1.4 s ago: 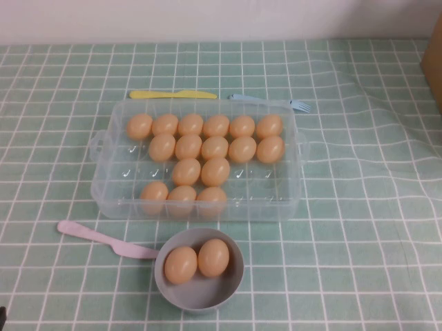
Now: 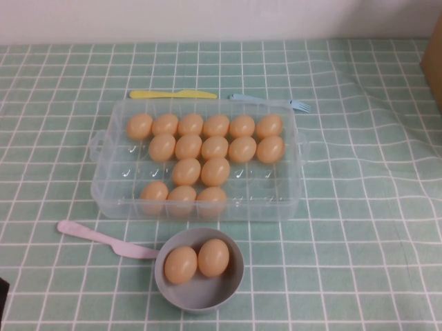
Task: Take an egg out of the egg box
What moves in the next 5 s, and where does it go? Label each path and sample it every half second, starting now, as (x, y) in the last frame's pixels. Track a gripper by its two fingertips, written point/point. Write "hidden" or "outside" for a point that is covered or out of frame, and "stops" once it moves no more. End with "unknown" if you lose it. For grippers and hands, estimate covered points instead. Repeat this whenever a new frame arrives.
brown egg: (162, 147) (162, 147) (162, 147) (162, 147) (162, 147) (162, 147) (162, 147) (162, 147) (162, 146) (155, 141) (167, 166)
robot's left gripper: outside outside (52, 170)/(52, 170) (135, 128)/(135, 128) (152, 141)/(152, 141) (146, 128)/(166, 141) (150, 139)/(169, 153) (151, 144)/(170, 159) (153, 141)/(172, 155) (155, 142)/(169, 154) (139, 137)/(155, 152)

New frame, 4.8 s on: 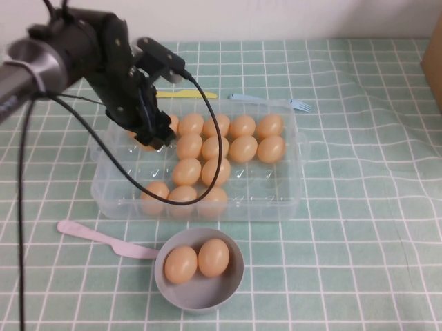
brown egg: (148, 137) (194, 210) (211, 268) (206, 276) (215, 274) (220, 279) stops
brown egg: (213, 258) (213, 258) hidden hidden (202, 251) stops
robot's left gripper: (143, 130)/(158, 142) (185, 196)/(200, 216) (209, 253)/(222, 274) (202, 264)/(213, 285) (211, 260)/(223, 281) (210, 246)/(227, 277) (189, 227)/(190, 228) (137, 242)/(137, 242) (119, 216)/(119, 216) outside outside

